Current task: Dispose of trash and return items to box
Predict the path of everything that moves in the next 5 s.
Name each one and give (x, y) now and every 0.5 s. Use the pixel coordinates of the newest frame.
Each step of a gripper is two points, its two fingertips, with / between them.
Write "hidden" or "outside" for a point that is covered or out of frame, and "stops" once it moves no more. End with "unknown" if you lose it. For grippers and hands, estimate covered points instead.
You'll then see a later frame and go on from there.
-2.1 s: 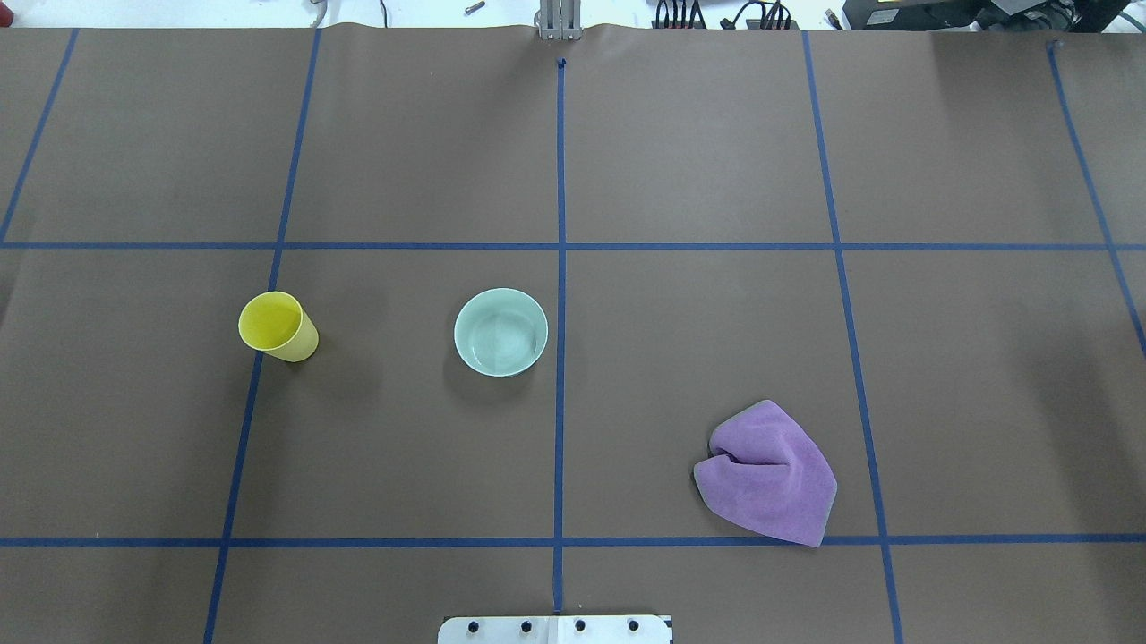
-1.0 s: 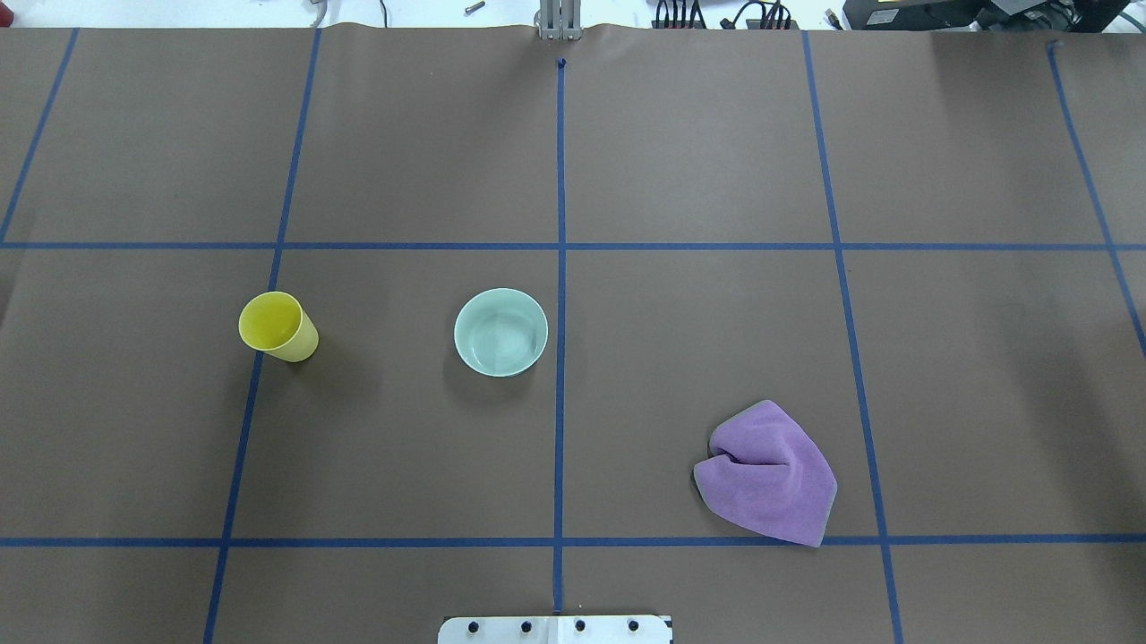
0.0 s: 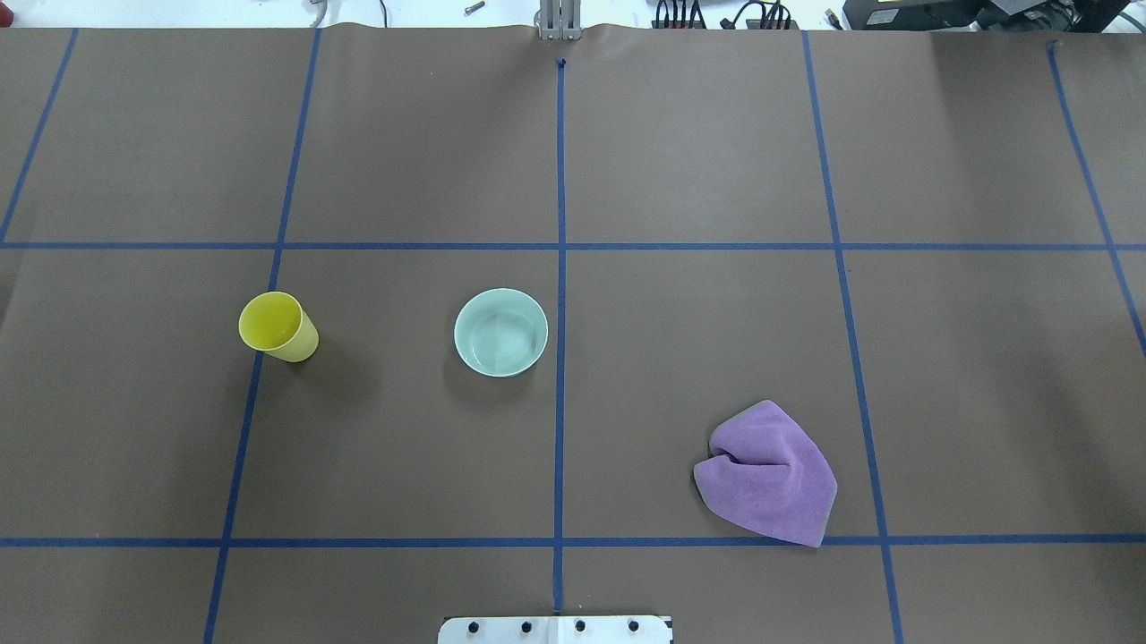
yellow cup: (278, 326) (278, 326) (278, 326) (278, 326) (278, 326) (241, 318) (172, 305) (104, 292) hidden hidden hidden
robot's left gripper: outside (29, 274)/(101, 275) (193, 302)/(262, 298) (225, 312)/(288, 310) (225, 317)/(279, 318) (254, 319)/(258, 319) (238, 311)/(240, 311) (68, 280)/(69, 280) outside outside outside
robot's right gripper: outside outside outside outside outside (1144, 271)/outside (1143, 271)/outside (1140, 272)/outside (1137, 274)/outside stops

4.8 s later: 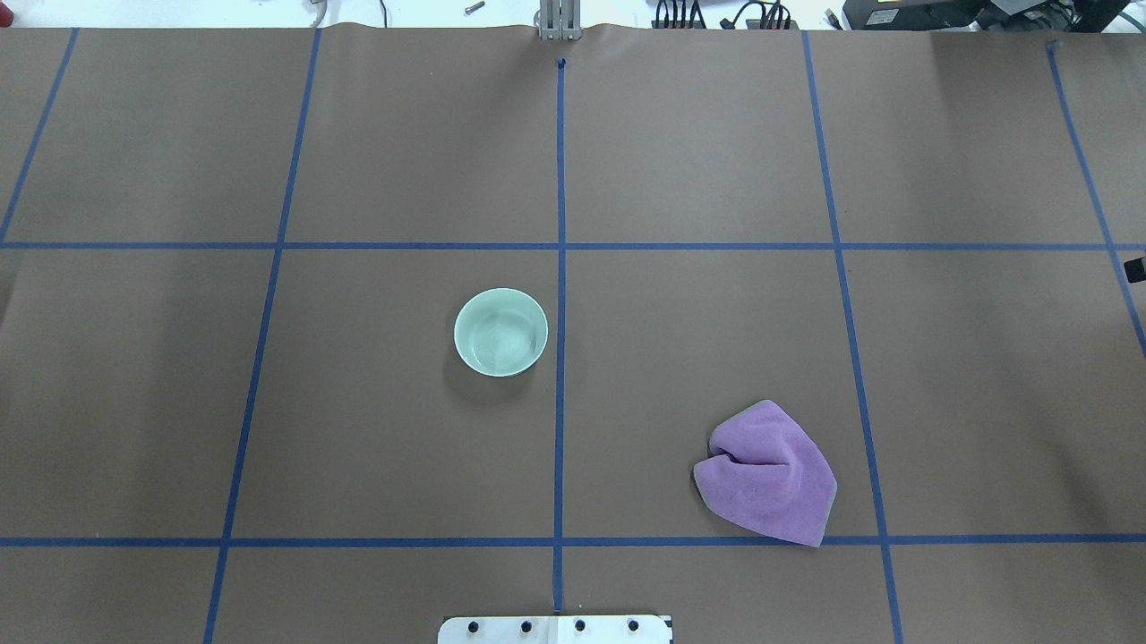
robot's left gripper: outside outside outside outside outside outside outside outside (127, 238)/(201, 229) (344, 310)/(414, 296) (393, 340)/(457, 327)
robot's right gripper: (1132, 276)/outside (1130, 276)/outside (1129, 275)/outside (1129, 274)/outside (1129, 273)/outside (1128, 273)/outside (1127, 274)/outside (1119, 274)/outside (1105, 271)/outside (1052, 269)/(1128, 274) (983, 280)/(1058, 287)

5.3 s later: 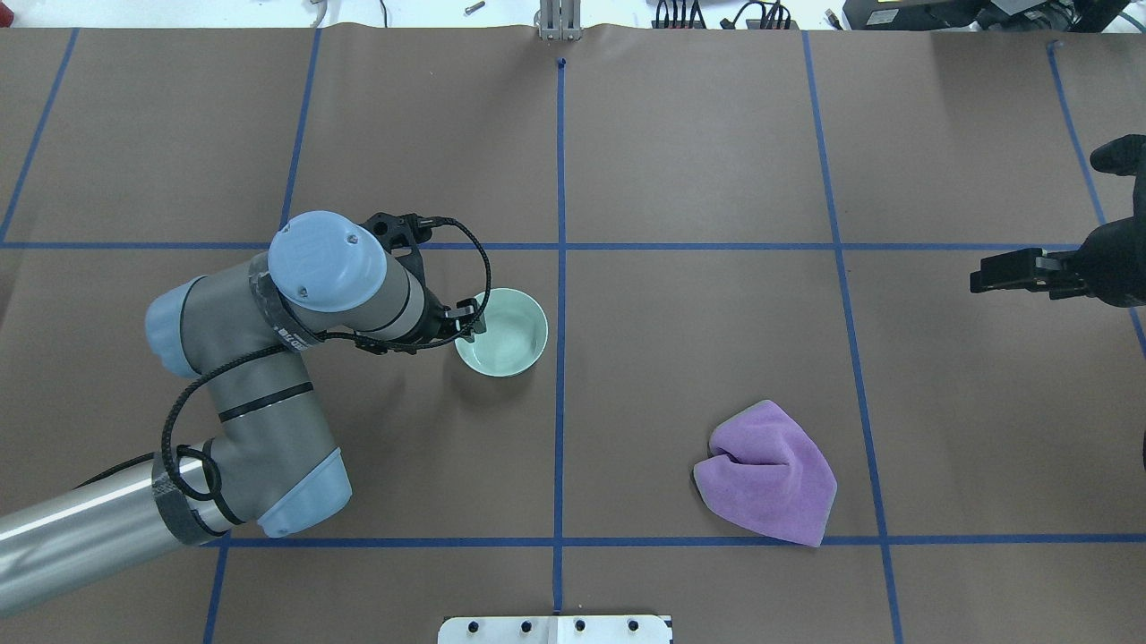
mint green bowl: (501, 331) (480, 312) (451, 285) hidden hidden hidden hidden hidden hidden hidden hidden
robot's left gripper: (416, 346)/(474, 335) (460, 342)/(462, 341) (430, 301)/(431, 301) (251, 261)/(252, 261) (2, 222)/(4, 222) outside outside outside outside outside outside
robot's right gripper: (975, 283)/(1050, 290) (972, 283)/(1047, 290) (965, 281)/(1040, 288) (917, 277)/(989, 285) (850, 287)/(921, 294) (806, 284)/(879, 291) (798, 285)/(870, 291) (794, 288)/(867, 293) stops

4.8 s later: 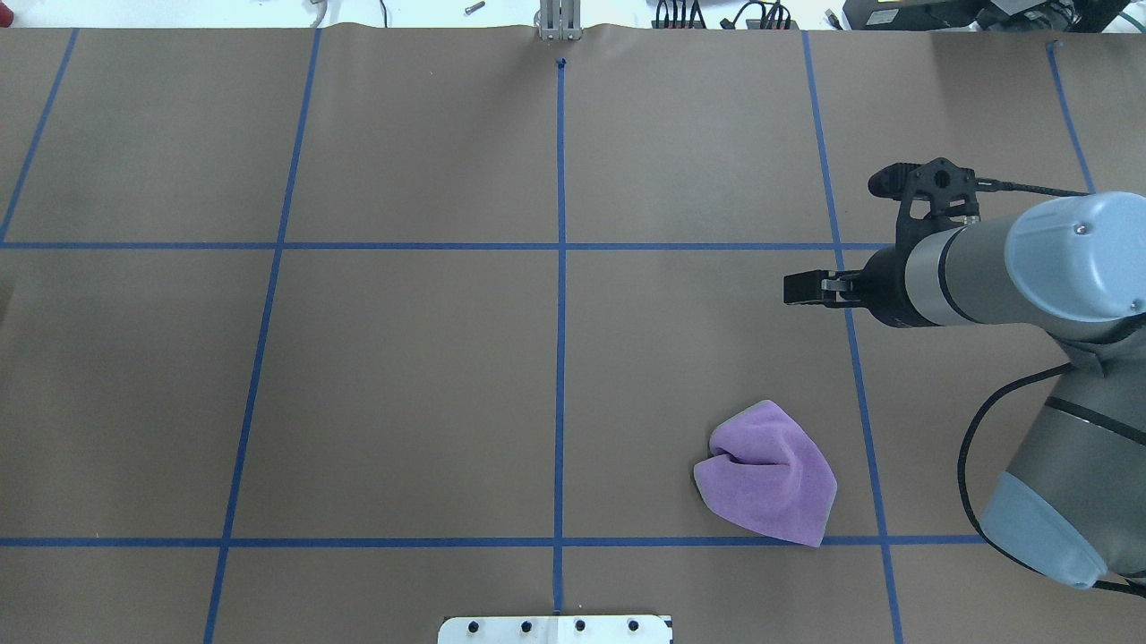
robot's right gripper: (792, 291)/(865, 296) (779, 294)/(852, 300) (774, 299)/(847, 305) (772, 301)/(844, 309) (769, 311)/(841, 318) (742, 393)/(816, 398) (768, 456)/(849, 459) (742, 493)/(818, 501) (754, 474)/(805, 479) (764, 448)/(815, 451) (764, 458)/(810, 461)

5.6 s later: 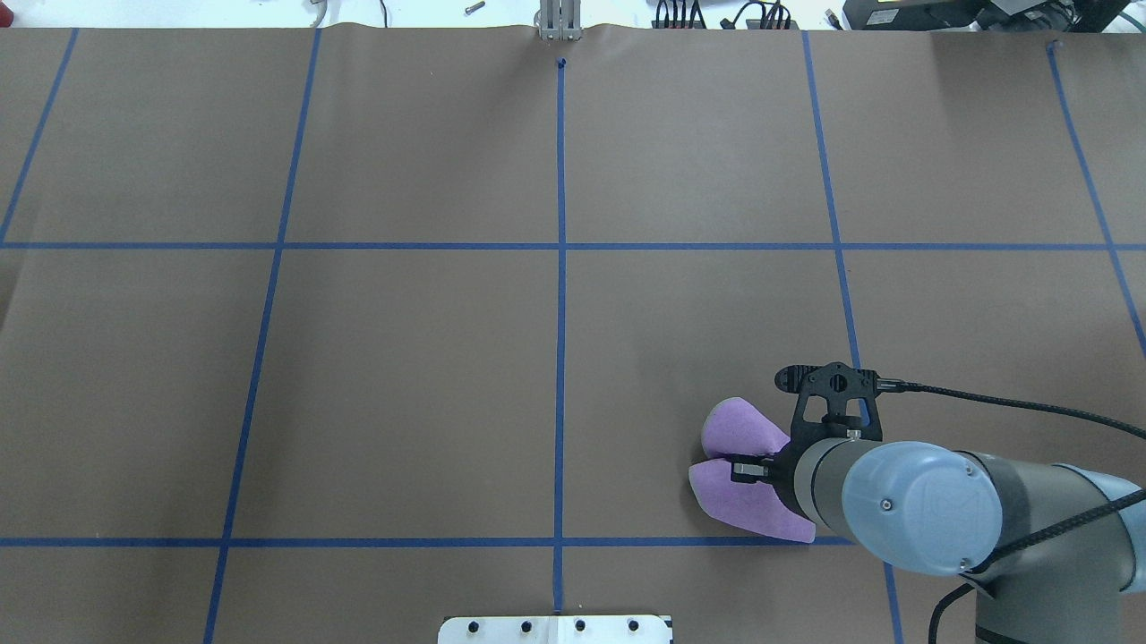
purple cloth: (754, 474) (791, 421) (923, 322) (1116, 272) hidden hidden hidden hidden hidden hidden hidden
robot's right gripper: (766, 455)/(769, 456) (808, 408)/(811, 409) (955, 298)/(958, 297) outside outside outside outside outside outside outside outside

